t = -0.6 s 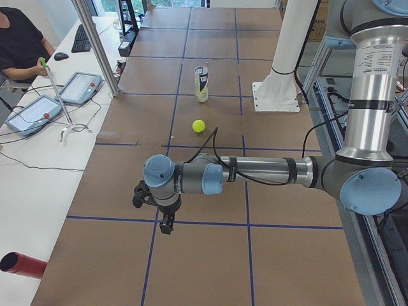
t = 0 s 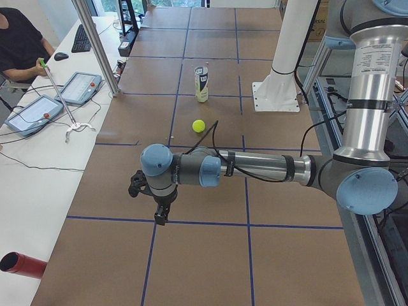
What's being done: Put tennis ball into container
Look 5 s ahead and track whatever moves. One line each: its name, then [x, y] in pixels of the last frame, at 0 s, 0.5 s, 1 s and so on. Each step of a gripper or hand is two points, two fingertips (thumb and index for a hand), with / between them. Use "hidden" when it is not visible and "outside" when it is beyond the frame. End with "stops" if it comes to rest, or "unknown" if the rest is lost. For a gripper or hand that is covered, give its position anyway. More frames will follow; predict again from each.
yellow tennis ball: [199, 126] [199, 126] [199, 126] [199, 126] [199, 126] [199, 126] [199, 126] [199, 126] [196, 123] [193, 105] [190, 85]
robot's left gripper: [166, 220]/[174, 198] [160, 179]/[171, 160] [164, 149]/[176, 134] [177, 131]/[183, 117] [192, 129]/[194, 115] [196, 129]/[197, 116] [196, 132]/[197, 119] [198, 132]/[199, 120] [197, 129]/[198, 120] [189, 113]/[189, 105] [189, 91]/[189, 83]

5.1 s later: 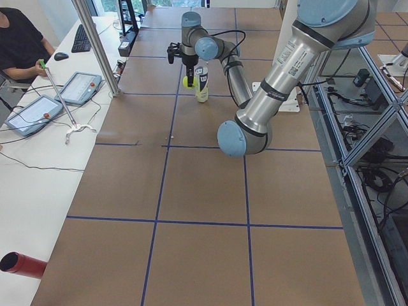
yellow tennis ball: [189, 82] [193, 76] [197, 70] [200, 68] [201, 71] [201, 73] hidden hidden [201, 73] stops
hand on the left: [43, 66]/[48, 70] [43, 66]/[48, 70] [43, 66]/[48, 70] [48, 63]/[53, 67] [57, 57]/[63, 60] [64, 52]/[71, 54] stops
robot's left gripper: [190, 87]/[190, 79] [194, 72]/[193, 64] [198, 70]/[196, 62] [201, 71]/[200, 64] [201, 71]/[199, 60] [197, 71]/[196, 59] [172, 84]/[176, 71] [144, 128]/[156, 115] [139, 198]/[152, 180] [160, 231]/[169, 209] [166, 223]/[173, 200]

